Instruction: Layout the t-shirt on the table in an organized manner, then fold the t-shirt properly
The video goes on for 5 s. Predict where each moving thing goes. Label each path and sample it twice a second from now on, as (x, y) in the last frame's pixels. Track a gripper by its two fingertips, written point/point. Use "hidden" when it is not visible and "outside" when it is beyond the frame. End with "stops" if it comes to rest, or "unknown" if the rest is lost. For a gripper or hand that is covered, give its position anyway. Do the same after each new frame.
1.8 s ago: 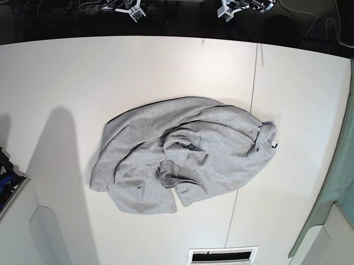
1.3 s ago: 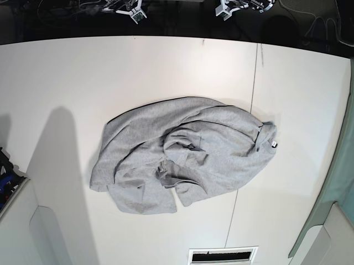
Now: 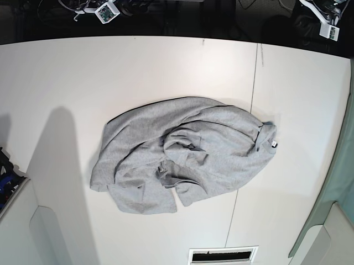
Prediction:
gray t-shirt: (180, 153) (180, 153) (180, 153) (180, 153) (179, 154) (178, 160) (179, 162) (162, 147) (154, 143) stops
robot's left gripper: (296, 29)/(288, 27) (330, 105)/(312, 97) (265, 137)/(247, 126) (269, 147)/(251, 139) (263, 142)/(246, 133) (254, 140)/(252, 139) (281, 177)/(279, 176) (295, 181)/(293, 180) (275, 157)/(261, 154) (274, 124)/(260, 122) (263, 125)/(250, 125)
robot's right gripper: (137, 11)/(136, 11) (100, 102)/(96, 103) (104, 140)/(86, 139) (117, 140)/(99, 139) (118, 137)/(100, 136) (124, 135)/(123, 135) (91, 187)/(90, 187) (68, 197)/(67, 197) (114, 181)/(96, 181) (61, 156)/(46, 149) (58, 126)/(45, 119)

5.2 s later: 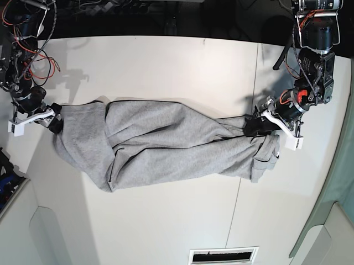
gray t-shirt: (153, 143) (156, 148) (161, 154) (172, 154) (179, 149) (177, 149) (180, 150) (191, 151) (197, 147) (186, 146) (185, 141)
robot's left gripper: (254, 129)/(240, 129) (241, 120)/(240, 120) (307, 174)/(306, 173) (310, 159)/(309, 159) (295, 141)/(294, 141) (294, 144)/(294, 144) (294, 146)/(294, 145) (306, 153)/(305, 153) (301, 144)/(300, 143) (299, 144)/(299, 143) (297, 137)/(297, 137)
robot's right gripper: (68, 129)/(54, 122) (86, 128)/(85, 127) (49, 199)/(48, 199) (48, 176)/(47, 176) (66, 156)/(53, 152) (95, 106)/(82, 103) (159, 124)/(143, 122) (160, 134)/(159, 134) (95, 152)/(94, 152) (110, 139)/(97, 139) (66, 123)/(55, 119)

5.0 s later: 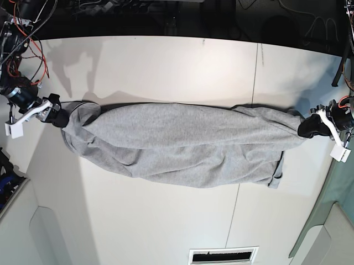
gray t-shirt: (185, 141) (184, 140) (185, 140) (191, 135) (191, 130) (192, 131) (195, 131) (184, 100) (175, 92) (179, 87) (179, 88)
robot's left gripper: (297, 136)/(297, 136) (296, 139)/(296, 138) (298, 138)/(298, 138) (324, 132)/(323, 131) (313, 116)/(312, 115) (313, 116)/(312, 115) (321, 121)/(320, 120) (326, 97)/(326, 96) (313, 76)/(311, 74) (326, 128)/(315, 121) (299, 128)/(287, 124)
robot's right gripper: (68, 127)/(57, 124) (93, 106)/(81, 104) (89, 120)/(88, 120) (36, 99)/(36, 99) (87, 85)/(73, 85) (126, 104)/(120, 104) (118, 108)/(117, 108) (52, 79)/(52, 79) (45, 78)/(36, 78) (40, 111)/(29, 109) (47, 114)/(37, 108)

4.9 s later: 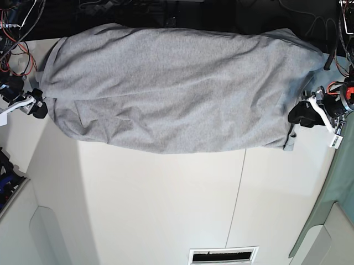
gray t-shirt: (179, 88) (179, 88) (174, 91) (159, 100) (162, 99) (164, 98) (165, 99) (163, 109) (152, 108) (156, 107) (155, 107)
robot's left gripper: (299, 126)/(286, 121) (291, 132)/(278, 128) (296, 147)/(295, 147) (300, 158)/(299, 158) (294, 156)/(285, 154) (276, 107)/(276, 107) (277, 121)/(276, 121) (236, 161)/(236, 160) (208, 165)/(208, 165) (209, 181)/(208, 181) (197, 96)/(197, 96)
robot's right gripper: (45, 117)/(34, 112) (67, 114)/(56, 110) (59, 127)/(58, 127) (33, 183)/(20, 180) (57, 142)/(42, 139) (76, 121)/(76, 121) (79, 137)/(79, 137) (75, 133)/(75, 133) (90, 101)/(90, 101) (95, 135)/(95, 135) (155, 153)/(155, 153)

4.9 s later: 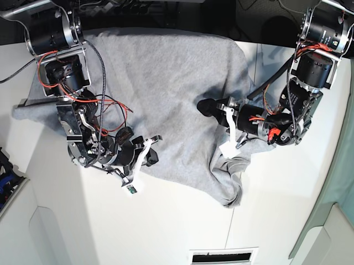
gray t-shirt: (155, 107) (157, 108) (168, 113) (180, 117) (191, 123) (204, 131) (209, 131) (211, 129) (211, 129) (216, 132) (218, 138)
robot's left gripper: (198, 108)/(198, 108) (221, 112)/(220, 111) (222, 153)/(221, 153) (211, 181)/(211, 181) (217, 82)/(217, 81) (254, 137)/(254, 137) (242, 162)/(241, 162) (259, 197)/(256, 195) (264, 147)/(261, 146) (264, 116)/(262, 115) (296, 150)/(295, 150)
robot's right gripper: (156, 161)/(156, 161) (145, 144)/(145, 144) (156, 113)/(156, 113) (147, 163)/(147, 163) (168, 158)/(168, 158) (149, 150)/(149, 150) (165, 126)/(164, 126) (120, 178)/(120, 178) (96, 174)/(83, 172) (122, 158)/(115, 159) (105, 175)/(104, 175)

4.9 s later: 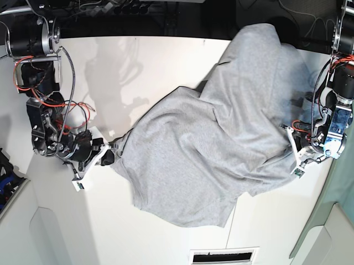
gray t-shirt: (221, 137) (209, 142) (199, 146) (200, 143) (201, 141) (201, 141) (201, 141) (202, 141) (208, 144) (218, 148) (218, 149)
robot's left gripper: (289, 137)/(288, 137) (281, 185)/(281, 184) (268, 181)/(267, 180) (281, 188)/(277, 185) (274, 187)/(264, 179) (246, 169)/(236, 160) (245, 148)/(235, 139) (244, 150)/(235, 141) (244, 149)/(234, 141) (240, 137)/(231, 128) (237, 135)/(228, 127)
robot's right gripper: (115, 164)/(114, 164) (68, 162)/(67, 162) (78, 107)/(77, 107) (67, 111)/(66, 111) (99, 174)/(85, 175) (65, 128)/(53, 126) (70, 91)/(57, 90) (94, 86)/(89, 86) (100, 129)/(98, 129) (158, 188)/(157, 189) (164, 171)/(154, 173)

